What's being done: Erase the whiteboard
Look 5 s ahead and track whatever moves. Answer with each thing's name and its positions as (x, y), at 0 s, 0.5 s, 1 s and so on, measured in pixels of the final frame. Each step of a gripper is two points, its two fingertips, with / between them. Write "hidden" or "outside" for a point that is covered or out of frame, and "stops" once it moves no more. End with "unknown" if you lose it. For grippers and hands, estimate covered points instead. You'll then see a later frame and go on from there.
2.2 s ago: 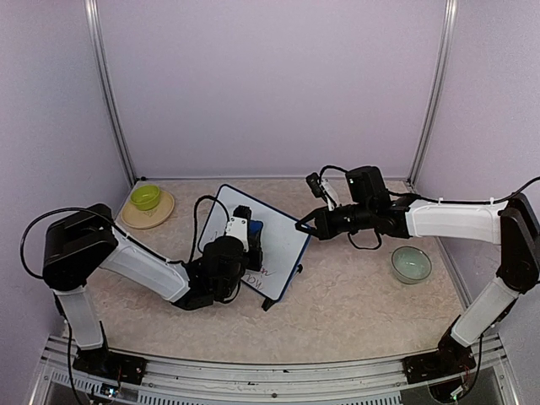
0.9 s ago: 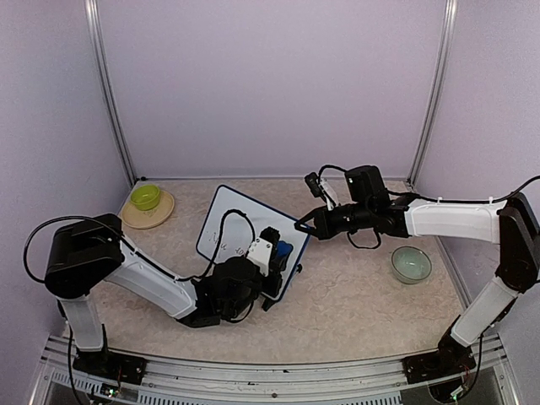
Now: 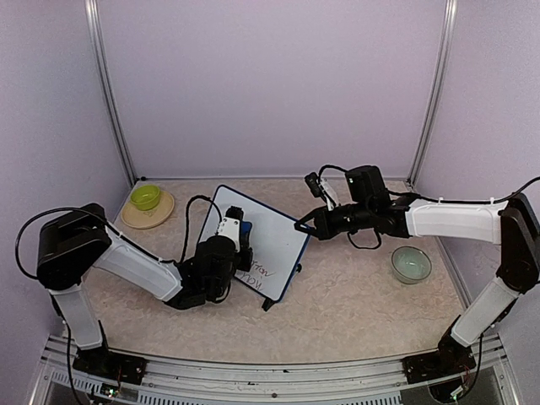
blue eraser: (245, 235) (211, 227) (207, 232) (204, 238) (206, 232) (209, 236) (208, 256) (208, 248) (208, 243) (205, 251) (211, 238)
robot's left gripper: (240, 233)/(246, 234) (191, 221)/(197, 222) (193, 232)/(198, 233) (197, 240)/(203, 241) (204, 232)/(209, 233) (207, 231)/(213, 232) (205, 258)/(210, 258) (205, 241)/(210, 242) (200, 251)/(206, 252) (199, 257)/(205, 257) (213, 229)/(218, 229)

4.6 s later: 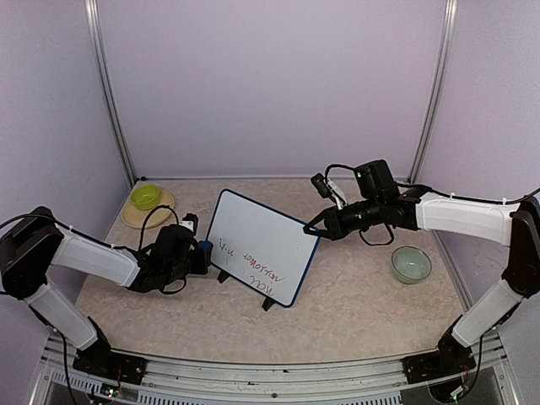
blue eraser: (205, 252) (212, 235) (207, 260) (222, 234) (209, 262) (214, 246) (212, 247) (209, 258) (220, 237) (214, 242) (216, 226)
robot's left gripper: (202, 252)/(207, 252) (212, 230)/(217, 230) (203, 261)/(208, 261) (220, 231)/(225, 232) (206, 261)/(211, 262) (209, 245)/(214, 246) (207, 249)/(212, 250) (207, 256)/(212, 256) (217, 232)/(222, 233) (205, 254)/(210, 255) (215, 213)/(221, 213)
robot's right gripper: (305, 230)/(306, 230) (306, 230)/(306, 230) (305, 230)/(306, 230) (305, 230)/(306, 230) (300, 228)/(301, 228) (297, 227)/(298, 226) stops

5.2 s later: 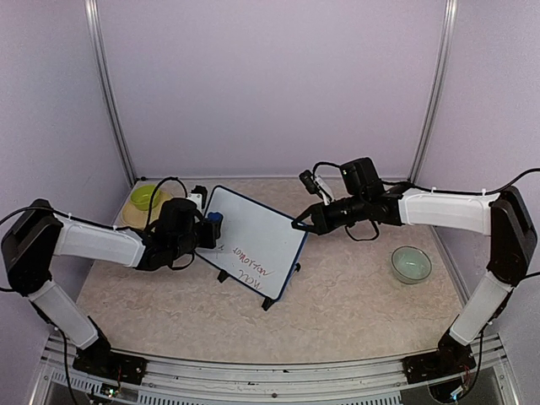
blue eraser: (214, 224) (211, 254) (224, 212) (221, 238) (220, 242) (211, 240) (210, 248) (218, 251) (210, 247) (200, 244) (190, 244)
robot's left gripper: (211, 224)/(216, 224) (207, 254)/(213, 255) (221, 211)/(226, 212) (213, 237)/(218, 238) (216, 242)/(222, 244) (213, 212)/(219, 212) (206, 247)/(211, 247) (214, 251)/(219, 251) (195, 264)/(201, 265) (199, 250)/(203, 250) (184, 243)/(189, 243)

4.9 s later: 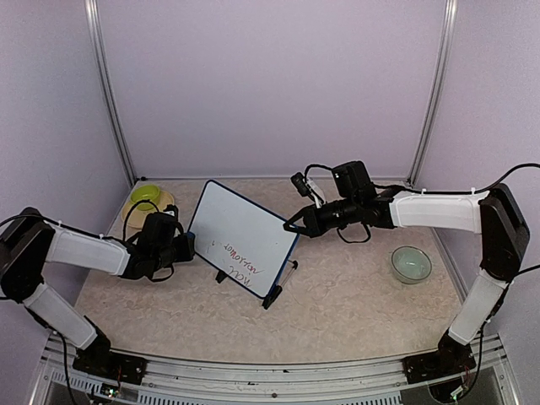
blue-framed whiteboard: (241, 240) (241, 240) (241, 239) (240, 238) (239, 237) (237, 235) (234, 232) (230, 230) stops
blue eraser: (189, 243) (200, 249) (208, 254) (208, 257) (207, 260) (209, 257) (217, 235) (209, 255) (214, 243) (213, 251) (215, 248)
robot's left gripper: (185, 243)/(189, 242) (194, 246)/(198, 246) (206, 255)/(211, 255) (213, 239)/(218, 239) (208, 256)/(213, 256) (207, 252)/(212, 253) (213, 237)/(218, 238) (204, 258)/(209, 259) (213, 235)/(218, 236) (206, 261)/(211, 261) (217, 231)/(222, 232)
robot's right gripper: (285, 228)/(286, 228) (285, 228)/(286, 228) (286, 228)/(287, 228) (286, 228)/(287, 227) (285, 226)/(286, 225) (281, 221)/(282, 221) (275, 217)/(276, 217) (271, 213)/(272, 213) stops

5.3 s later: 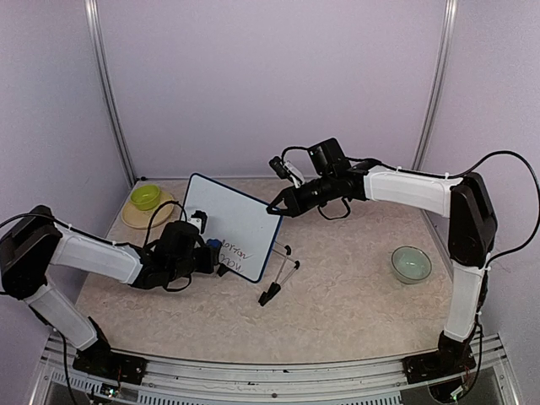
blue eraser: (213, 251) (215, 251) (218, 243) (212, 263) (220, 244) (212, 265) (218, 254) (211, 256) (208, 243) (216, 240) (221, 238)
robot's left gripper: (210, 250)/(215, 251) (211, 250)/(216, 250) (214, 243)/(219, 243) (208, 263)/(213, 264) (217, 243)/(222, 243) (208, 266)/(213, 267) (216, 251)/(221, 251) (210, 257)/(215, 258) (204, 242)/(209, 242) (213, 240)/(218, 240) (223, 238)/(228, 238)

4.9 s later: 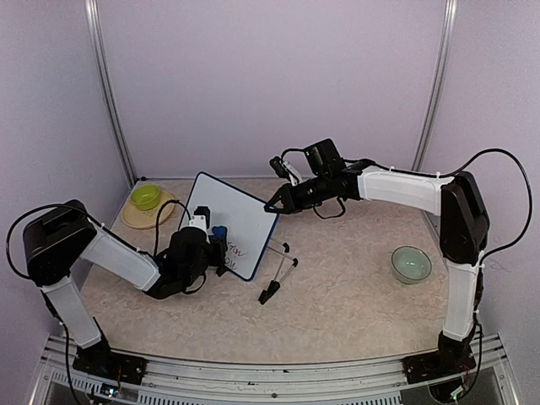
blue-framed whiteboard: (229, 226) (227, 226) (227, 226) (228, 227) (225, 230) (222, 234) stops
blue eraser: (219, 238) (228, 236) (195, 226) (214, 221) (202, 214) (190, 206) (219, 213) (233, 225) (188, 225) (206, 238) (222, 240)
robot's left gripper: (218, 238)/(223, 238) (224, 236)/(230, 237) (189, 227)/(194, 226) (222, 222)/(227, 222) (211, 217)/(217, 217) (188, 206)/(193, 205) (220, 214)/(226, 214) (232, 222)/(237, 223) (182, 227)/(187, 226) (205, 239)/(210, 239) (221, 241)/(227, 241)

